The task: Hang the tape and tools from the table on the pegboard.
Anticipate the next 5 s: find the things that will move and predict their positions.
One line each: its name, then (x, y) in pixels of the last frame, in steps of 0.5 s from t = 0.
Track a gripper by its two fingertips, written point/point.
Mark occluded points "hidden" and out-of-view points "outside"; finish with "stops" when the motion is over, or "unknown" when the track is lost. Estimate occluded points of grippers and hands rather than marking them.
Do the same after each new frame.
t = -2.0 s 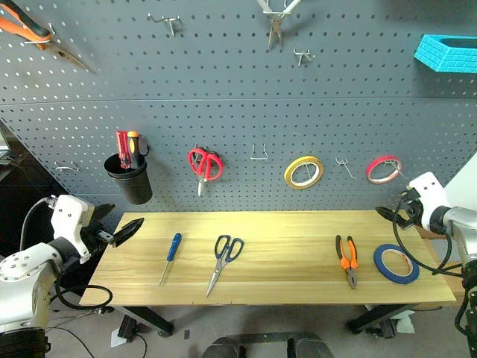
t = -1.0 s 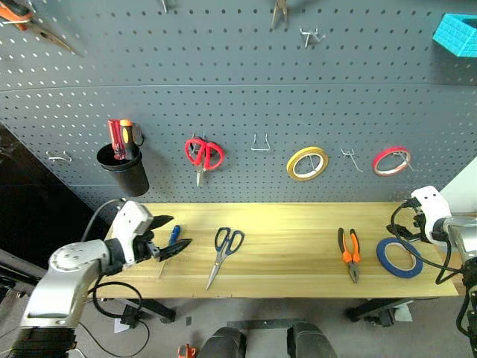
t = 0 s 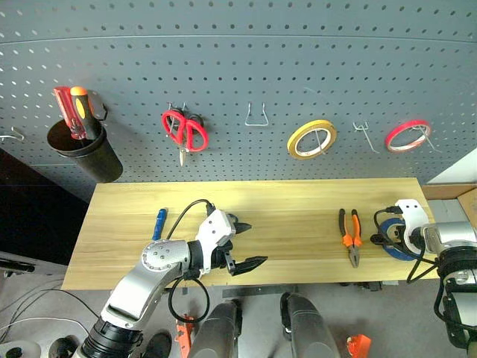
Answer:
blue tape roll: (400, 239) (397, 233) (391, 205) (369, 167) (344, 146) (332, 142) (332, 143) (332, 144) (333, 145) (333, 145) (338, 145)
orange and black pliers: (351, 237) (352, 237) (349, 236) (340, 232) (336, 231) (337, 233) (337, 233) (339, 233) (341, 233) (338, 229) (293, 169)
blue-handled scissors: (219, 243) (219, 243) (217, 243) (211, 245) (209, 247) (211, 248) (211, 248) (212, 247) stops
blue screwdriver: (156, 235) (157, 234) (159, 234) hidden hidden hidden (152, 248) (153, 247) (154, 247) stops
left gripper: (252, 226)/(268, 257) (250, 214)/(265, 245) (246, 189)/(264, 219) (238, 172)/(259, 201) (231, 169)/(254, 195) (228, 176)/(250, 202) (234, 201)/(252, 230) (230, 205)/(248, 233) (226, 207)/(244, 236) (219, 201)/(238, 230) (184, 151)/(216, 177)
right gripper: (389, 231)/(370, 239) (384, 228)/(375, 233) (376, 207)/(369, 210) (356, 172)/(345, 177) (335, 151)/(322, 156) (333, 161)/(316, 164) (352, 211)/(332, 216) (347, 221)/(328, 227) (343, 230)/(324, 236) (339, 233)/(329, 238) (303, 174)/(291, 191)

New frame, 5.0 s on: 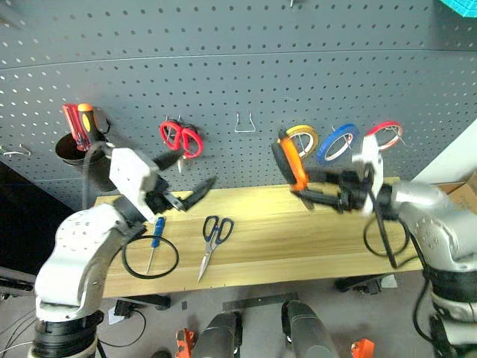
blue tape roll: (338, 145) hidden (359, 151) (350, 151) (349, 151) (350, 151) (353, 151) (353, 151) (355, 151) stops
orange and black pliers: (293, 169) (225, 73) (241, 64) (246, 84) (251, 102) (268, 115) (271, 115) (271, 115) (273, 114) stops
blue-handled scissors: (214, 245) (224, 241) (224, 241) (220, 242) (220, 242) (221, 242) (222, 241) (222, 241) (223, 241) (222, 240) (212, 221)
blue screwdriver: (156, 244) (168, 236) (167, 236) (163, 238) (163, 238) (164, 238) (165, 237) stops
left gripper: (184, 151)/(216, 177) (136, 126)/(177, 147) (146, 134)/(185, 154) (152, 138)/(189, 158) (147, 138)/(185, 159) (148, 140)/(186, 162) (169, 194)/(198, 212) (197, 248)/(221, 254) (204, 250)/(226, 254) (208, 246)/(222, 248) (204, 230)/(211, 232)
right gripper: (303, 174)/(291, 191) (243, 87)/(221, 113) (254, 74)/(233, 89) (256, 94)/(237, 104) (259, 116)/(244, 122) (271, 125)/(241, 129) (272, 195)/(253, 220) (263, 220)/(248, 248) (259, 212)/(244, 241) (260, 209)/(248, 240) (271, 204)/(261, 235)

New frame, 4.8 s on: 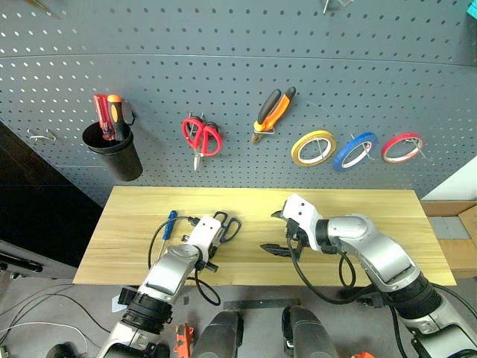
blue tape roll: (355, 151) (359, 155) (363, 159) (359, 161) (354, 161) (348, 160) (349, 160) (348, 158) (352, 157) (357, 158) (361, 158)
orange and black pliers: (273, 114) (277, 118) (282, 122) (279, 124) (275, 125) (269, 127) (270, 125) (269, 123) (272, 121) (277, 121) (281, 120)
blue-handled scissors: (219, 239) (202, 193) (185, 146) (199, 155) (202, 157) (202, 158) (203, 156) (202, 155) (204, 153) (207, 151) (210, 150)
blue screwdriver: (167, 236) (170, 236) (174, 236) hidden hidden (167, 244) (169, 243) (167, 242) (143, 192) (105, 110) (83, 63)
left gripper: (209, 247)/(216, 248) (196, 204)/(203, 207) (183, 160)/(191, 165) (194, 169)/(200, 173) (178, 181)/(192, 185) (149, 201)/(175, 204) (146, 225)/(173, 227) (160, 234)/(181, 234) (139, 186)/(157, 186) (98, 104)/(116, 105) (74, 51)/(90, 53)
right gripper: (271, 215)/(260, 245) (272, 188)/(261, 219) (274, 160)/(262, 192) (273, 158)/(262, 191) (273, 166)/(262, 199) (273, 181)/(262, 213) (268, 193)/(258, 225) (267, 197)/(257, 230) (261, 189)/(252, 223) (251, 174)/(242, 210) (243, 162)/(235, 199)

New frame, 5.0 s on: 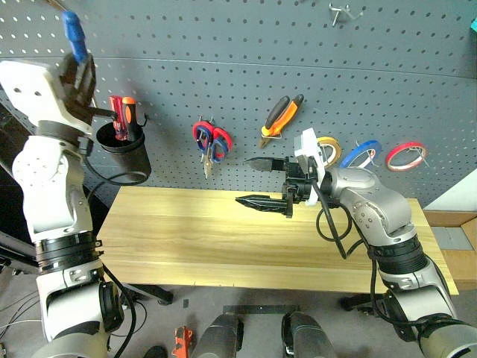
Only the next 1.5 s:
blue screwdriver: (83, 63) (106, 95) (129, 127) (139, 140)
left gripper: (74, 51)/(90, 53) (94, 111)/(118, 115) (114, 171)/(146, 177) (123, 207)/(158, 213)
right gripper: (243, 162)/(235, 199) (265, 178)/(255, 209) (288, 195)/(275, 220) (306, 210)/(292, 230)

